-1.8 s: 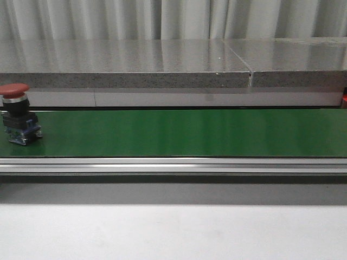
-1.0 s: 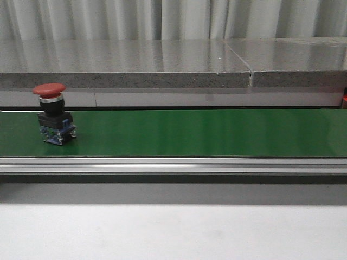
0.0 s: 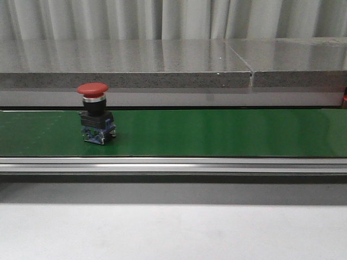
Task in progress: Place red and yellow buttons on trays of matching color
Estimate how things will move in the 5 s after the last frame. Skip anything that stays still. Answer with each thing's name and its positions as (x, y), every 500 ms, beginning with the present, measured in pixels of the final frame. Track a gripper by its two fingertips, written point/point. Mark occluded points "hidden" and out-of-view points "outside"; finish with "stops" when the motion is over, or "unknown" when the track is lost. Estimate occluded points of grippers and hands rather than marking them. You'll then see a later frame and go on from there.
red push button: (97, 114) (117, 114) (138, 113) (159, 113) (180, 113) (202, 113) (222, 113) (243, 113) (265, 113) (287, 113) (309, 113)
yellow push button: hidden hidden hidden hidden hidden (1, 125) (6, 114) (21, 111) (39, 111) (57, 110) (78, 110)

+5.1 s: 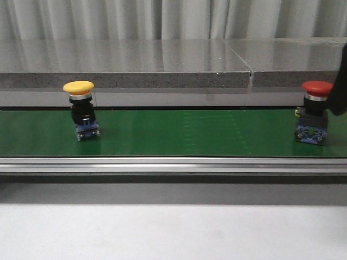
red push button: (314, 113) (335, 113) hidden hidden hidden hidden hidden hidden hidden hidden hidden
yellow push button: (82, 110) (101, 110) (123, 110) (143, 110) (162, 110) (183, 110) (203, 110) (222, 110) (243, 110) (267, 110) (290, 110)
robot's right gripper: (342, 103)/outside (322, 107)/(342, 106) outside outside outside outside outside outside outside outside (323, 97)/outside

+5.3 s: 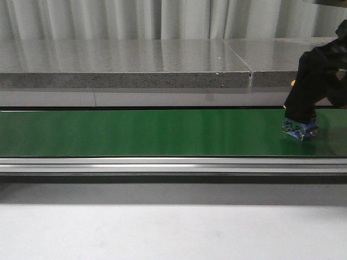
yellow push button: (303, 109) (322, 109) hidden hidden hidden hidden hidden hidden hidden hidden hidden
robot's right gripper: (301, 104)/(335, 102) (307, 100)/(325, 99) outside outside outside outside outside outside outside outside outside

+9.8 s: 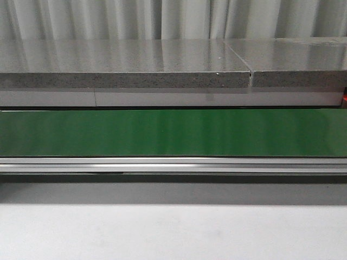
red push button with yellow tab: hidden hidden hidden hidden hidden hidden (2, 126) (10, 119) (20, 112) (36, 109) (57, 109)

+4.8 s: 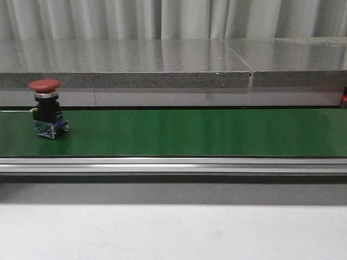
red push button with yellow tab: (48, 109) (70, 109) (91, 108) (112, 108) (132, 108) (152, 108) (172, 108) (193, 108) (214, 108) (235, 108) (256, 108)
yellow push button: hidden hidden hidden hidden hidden hidden hidden (7, 111) (18, 111) (35, 110) (56, 110)
robot's left gripper: outside outside outside outside outside outside outside/(19, 23) outside outside outside outside

